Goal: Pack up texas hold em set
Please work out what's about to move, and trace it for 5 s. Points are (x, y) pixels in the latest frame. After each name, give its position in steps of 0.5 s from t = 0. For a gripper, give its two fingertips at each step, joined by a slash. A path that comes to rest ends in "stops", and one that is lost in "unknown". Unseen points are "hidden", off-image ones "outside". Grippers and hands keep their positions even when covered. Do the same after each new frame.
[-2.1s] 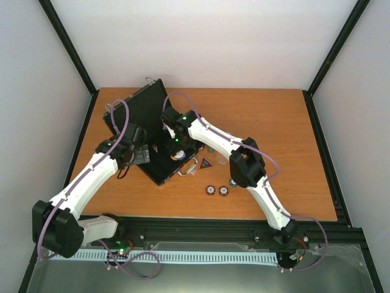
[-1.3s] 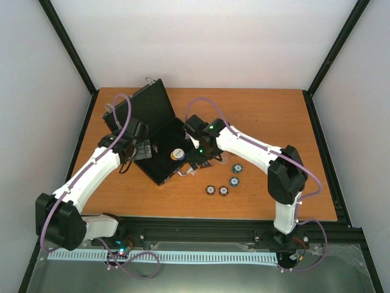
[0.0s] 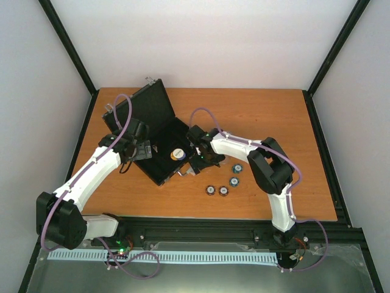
red and black triangular marker: (205, 164) hidden hidden hidden hidden hidden hidden hidden hidden hidden (164, 139)
robot's left gripper: (121, 153)/(145, 150) (121, 154)/(145, 150) (121, 154)/(145, 150) (121, 155)/(145, 152) (120, 155)/(144, 151) (116, 155)/(141, 150) (113, 154)/(138, 148) stops
robot's right gripper: (197, 170)/(215, 161) (196, 170)/(213, 162) (198, 170)/(211, 163) (202, 171)/(214, 164) (187, 150)/(199, 143) (167, 141)/(178, 134) (159, 145)/(169, 138) (157, 144)/(167, 137) (156, 147)/(167, 139) (155, 147)/(170, 137) (156, 137)/(173, 127)

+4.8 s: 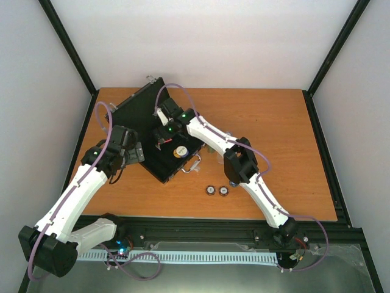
small silver keys: (158, 146) (158, 146) (158, 146) (158, 146) (158, 146) (158, 146) (158, 146) (158, 147) (158, 147) (160, 152) (160, 155)
robot's left gripper: (113, 156)/(137, 151) (112, 156)/(137, 151) (125, 148)/(149, 145) (150, 138)/(170, 135) (160, 124)/(179, 122) (158, 122)/(177, 121) (158, 128)/(177, 126) (160, 129)/(178, 128) (162, 131)/(179, 129) (162, 136)/(180, 134) (153, 136)/(172, 135)
robot's right gripper: (155, 139)/(171, 128) (161, 130)/(180, 123) (175, 127)/(194, 121) (202, 109)/(224, 105) (219, 110)/(241, 106) (222, 112)/(245, 108) (223, 116)/(245, 112) (223, 118)/(246, 114) stops

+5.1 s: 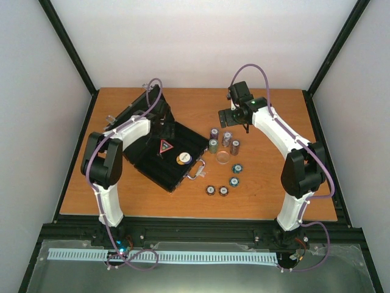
black poker case: (157, 139) (146, 137) (146, 137) (146, 137) (145, 137) stops
red and black triangular marker: (165, 146) (155, 143) stops
white dealer button: (185, 157) (176, 152) (175, 152) (175, 152) (175, 151) stops
orange blind button: (182, 160) (173, 155) (172, 155) (172, 155) (172, 155) stops
blue blind button: (187, 159) (178, 154) (178, 154) (178, 154) (177, 153) stops
small silver keys: (160, 155) (151, 153) stops
robot's left gripper: (151, 136)/(171, 135) (140, 135)/(158, 132) (151, 139)/(165, 136) (149, 146)/(164, 139) (150, 144)/(163, 137) (148, 142)/(165, 134) (147, 128)/(167, 120) (153, 136)/(172, 129) (153, 134)/(171, 128) (150, 135)/(169, 129) (150, 135)/(169, 130)

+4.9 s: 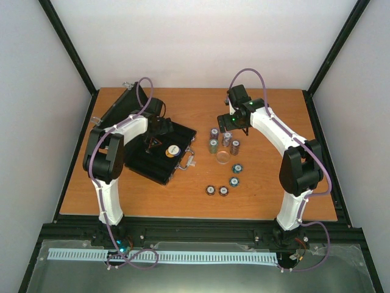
robot's left gripper: (150, 135)/(169, 129) (149, 134)/(168, 129) (149, 130)/(168, 125) (148, 135)/(167, 130) (148, 137)/(167, 132) (147, 126)/(167, 120) (139, 123)/(161, 118) (138, 129)/(160, 125) (138, 132)/(159, 128) stops
robot's right gripper: (222, 127)/(243, 123) (222, 127)/(243, 123) (221, 127)/(242, 123) (221, 127)/(242, 123) (221, 127)/(242, 123) (221, 127)/(242, 122) (216, 146)/(237, 138) (216, 164)/(236, 157) (214, 164)/(233, 161) stops

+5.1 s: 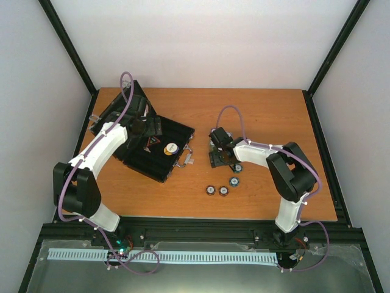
robot's left gripper: (137, 133)/(159, 129) (136, 132)/(158, 129) (136, 133)/(158, 130) (136, 134)/(158, 131) (134, 135)/(157, 132) (126, 133)/(150, 129) (110, 123)/(134, 115) (103, 126)/(129, 117) (105, 128)/(130, 120) (107, 131)/(132, 122) (109, 132)/(134, 123)
robot's right gripper: (214, 161)/(231, 158) (213, 158)/(228, 156) (212, 165)/(225, 162) (206, 174)/(223, 167) (208, 175)/(220, 170) (197, 158)/(209, 152) (171, 136)/(183, 130) (153, 134)/(164, 129) (147, 144)/(156, 139) (145, 146)/(156, 141) (146, 145)/(158, 138)

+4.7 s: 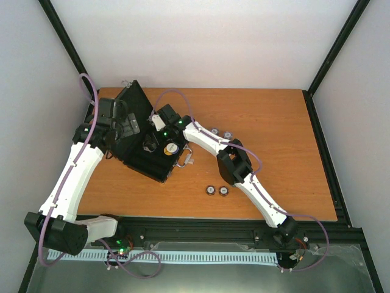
robot's left gripper: (108, 131)/(133, 123) (111, 132)/(136, 124) (116, 130)/(140, 123) (124, 131)/(147, 126) (127, 129)/(151, 125) (131, 130)/(154, 127) stops
robot's right gripper: (145, 145)/(156, 140) (148, 137)/(165, 129) (176, 128)/(195, 119) (221, 136)/(242, 130) (227, 149)/(247, 144) (231, 161)/(252, 157) (228, 170)/(247, 168) (228, 172)/(246, 170) (229, 170)/(245, 168) (230, 171)/(246, 169) (233, 170)/(243, 169)

